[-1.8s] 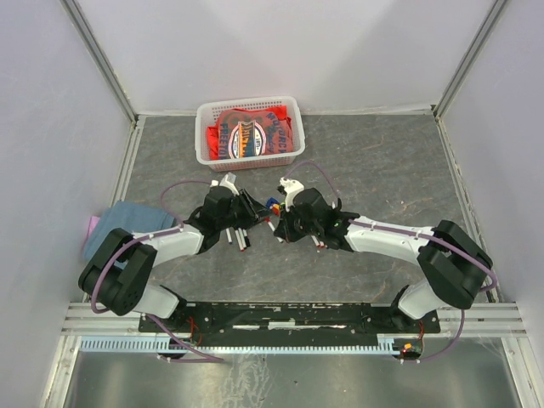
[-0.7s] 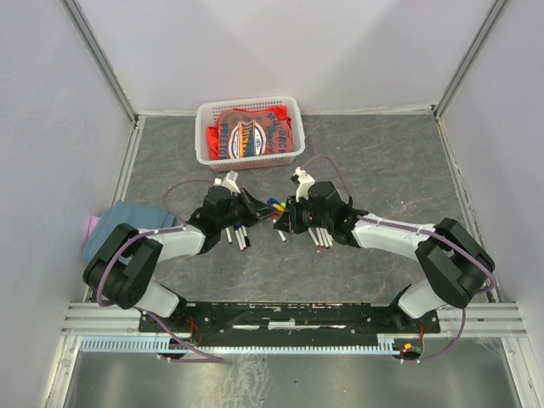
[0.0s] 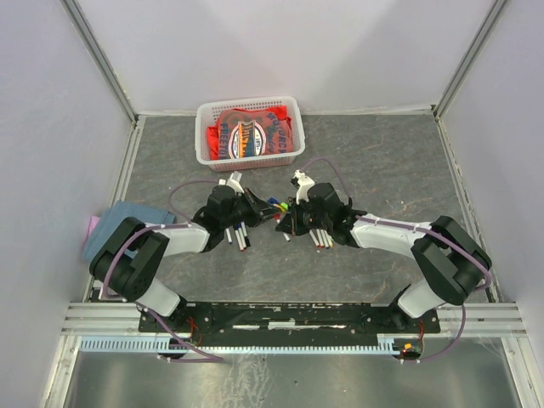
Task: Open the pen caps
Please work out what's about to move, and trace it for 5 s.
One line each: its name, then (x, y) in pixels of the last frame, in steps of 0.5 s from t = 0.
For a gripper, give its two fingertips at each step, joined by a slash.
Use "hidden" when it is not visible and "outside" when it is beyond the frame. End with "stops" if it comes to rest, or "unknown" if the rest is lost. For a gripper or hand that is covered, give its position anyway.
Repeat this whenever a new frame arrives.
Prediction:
white pen with red tip: (282, 229) (291, 225) (295, 225) (296, 224) hidden hidden (309, 240) stops
red pen cap: (277, 217) (286, 214) (288, 211) (285, 204) (271, 200) (269, 214) (270, 219) (277, 218) hidden hidden hidden
robot's left gripper: (279, 210)/(279, 210) (287, 207)/(288, 207) (291, 206)/(291, 206) (285, 200)/(285, 200) (272, 193)/(272, 193) (270, 210)/(270, 210) (268, 216)/(270, 215) (269, 215)/(273, 213) (256, 197)/(262, 194) (230, 210)/(236, 207) (222, 215)/(228, 212)
robot's right gripper: (279, 227)/(279, 227) (289, 224)/(289, 224) (290, 225)/(290, 225) (294, 224)/(294, 224) (306, 236)/(306, 236) (303, 238)/(303, 238) (304, 237)/(307, 236) (306, 237)/(310, 235) (289, 226)/(295, 223) (255, 228)/(263, 224) (243, 226)/(250, 223)

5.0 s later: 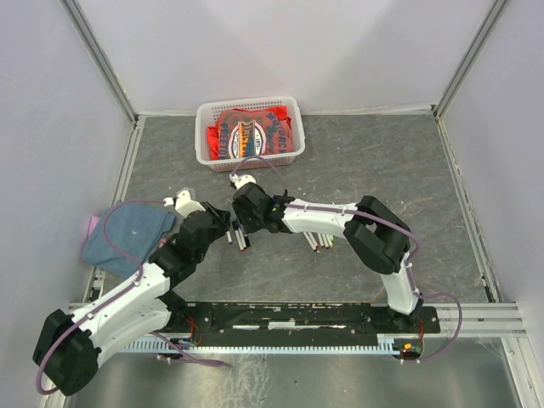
white pen with black tip: (245, 232) (245, 232) (246, 232) (250, 230) (256, 233) (263, 225) (264, 218) (262, 214) (260, 211) (261, 213) (262, 215)
black pen cap: (247, 241) (247, 241) (248, 241) (254, 239) (261, 243) (268, 236) (268, 231) (265, 227) (264, 225) (264, 227) (264, 229)
robot's left gripper: (222, 215)/(227, 212) (221, 216)/(226, 213) (221, 216)/(226, 213) (220, 216)/(226, 213) (221, 217)/(226, 213) (233, 221)/(241, 217) (249, 222)/(256, 220) (259, 224)/(265, 223) (263, 225)/(267, 224) (265, 226)/(267, 225) (268, 227)/(270, 226)
robot's right gripper: (242, 226)/(250, 223) (244, 228)/(252, 224) (245, 228)/(252, 225) (249, 227)/(252, 225) (252, 228)/(252, 228) (263, 221)/(263, 221) (265, 213)/(265, 213) (262, 209)/(262, 209) (260, 207)/(260, 207) (261, 209)/(261, 209) (262, 212)/(262, 212)

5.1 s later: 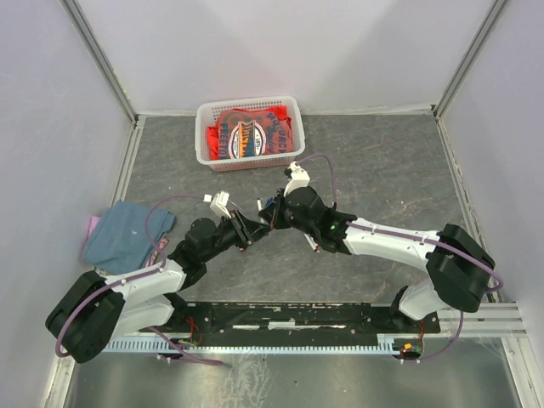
white pen with black tip: (262, 216) (263, 215) (264, 216) (265, 215) (268, 216) (272, 214) (277, 211) (278, 207) (285, 196) (297, 180) (300, 201)
robot's left gripper: (269, 228)/(272, 227) (270, 228)/(272, 228) (272, 229)/(273, 229) (273, 229)/(275, 229) (276, 230)/(277, 230) (281, 232)/(282, 232) (282, 228)/(283, 229) (283, 225)/(284, 225) (281, 220)/(282, 220) (286, 250)/(288, 250) (271, 224)/(273, 224)
robot's right gripper: (262, 212)/(262, 212) (262, 213)/(262, 213) (263, 212)/(263, 212) (262, 212)/(265, 211) (264, 211)/(264, 211) (270, 210)/(270, 210) (275, 208)/(275, 208) (278, 205)/(278, 205) (275, 198)/(275, 198) (296, 174)/(296, 174) (299, 201)/(299, 201)

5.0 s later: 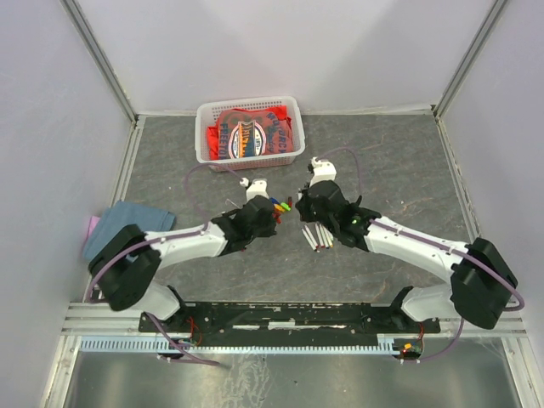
white pen with black tip: (300, 203) hidden hidden (304, 244) (308, 243) hidden (315, 241) stops
robot's left gripper: (271, 223)/(273, 223) (267, 218)/(269, 218) (265, 219)/(269, 218) (265, 217)/(270, 217) (261, 209)/(266, 208) (244, 216)/(250, 215) (223, 223)/(229, 220) (217, 229)/(222, 226) stops
robot's right gripper: (299, 204)/(299, 204) (296, 228)/(296, 228) (298, 237)/(298, 237) (301, 242)/(303, 241) (307, 240)/(311, 239) (301, 236)/(306, 234) (259, 224)/(265, 221) (243, 229)/(249, 226) (241, 231)/(248, 228) (241, 232)/(247, 229) (242, 236)/(248, 233)

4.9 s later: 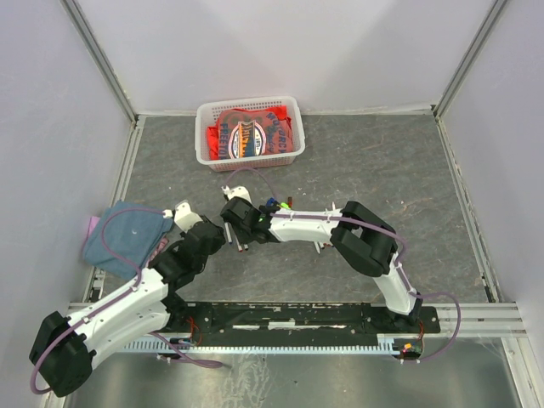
white pen with blue tip: (242, 235) (246, 236) hidden (257, 239) (253, 241) (253, 243) (255, 241) (258, 241) (260, 241) (265, 237) (271, 233)
blue pen cap: hidden hidden hidden (251, 229) (247, 231) (247, 233) (249, 231) (252, 231) (254, 229) (259, 225) (262, 220)
robot's left gripper: (215, 231)/(220, 228) (215, 231)/(220, 228) (220, 231)/(229, 225) (242, 230)/(249, 223) (246, 229)/(250, 223) (246, 226)/(247, 224) (249, 224)/(250, 223) (254, 221)/(255, 221) (256, 219)/(257, 219) (259, 215)/(260, 214) (263, 212)/(264, 211)
robot's right gripper: (242, 236)/(248, 233) (251, 240)/(253, 239) (263, 244)/(263, 244) (260, 243)/(260, 243) (256, 245)/(256, 245) (256, 248)/(256, 248) (259, 246)/(259, 246) (256, 240)/(259, 239) (256, 236)/(256, 236) (263, 231)/(263, 231) (268, 229)/(268, 229)

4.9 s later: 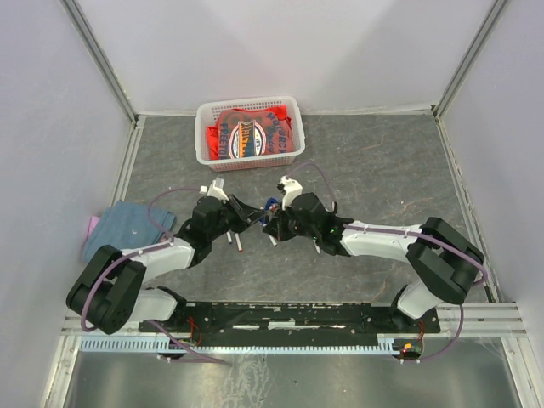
white pen with blue tip: (269, 233) (284, 238) (299, 236) (307, 238) (309, 238) hidden hidden (310, 238) stops
blue pen cap: (263, 221) (255, 212) (253, 215) (253, 218) (257, 216) (257, 216) (258, 215) hidden hidden hidden hidden
robot's left gripper: (262, 212)/(263, 211) (254, 203)/(255, 202) (252, 209)/(253, 208) (252, 213)/(254, 212) (253, 211)/(257, 210) (251, 211)/(257, 209) (237, 204)/(244, 201) (216, 218)/(222, 213) (210, 221)/(216, 217) stops
robot's right gripper: (266, 229)/(266, 229) (278, 237)/(278, 237) (297, 230)/(297, 230) (305, 234)/(305, 234) (307, 234)/(308, 233) (307, 233)/(310, 232) (289, 226)/(292, 225) (250, 228)/(255, 226) (238, 233)/(243, 230) (237, 238)/(242, 235) (240, 242)/(241, 241)

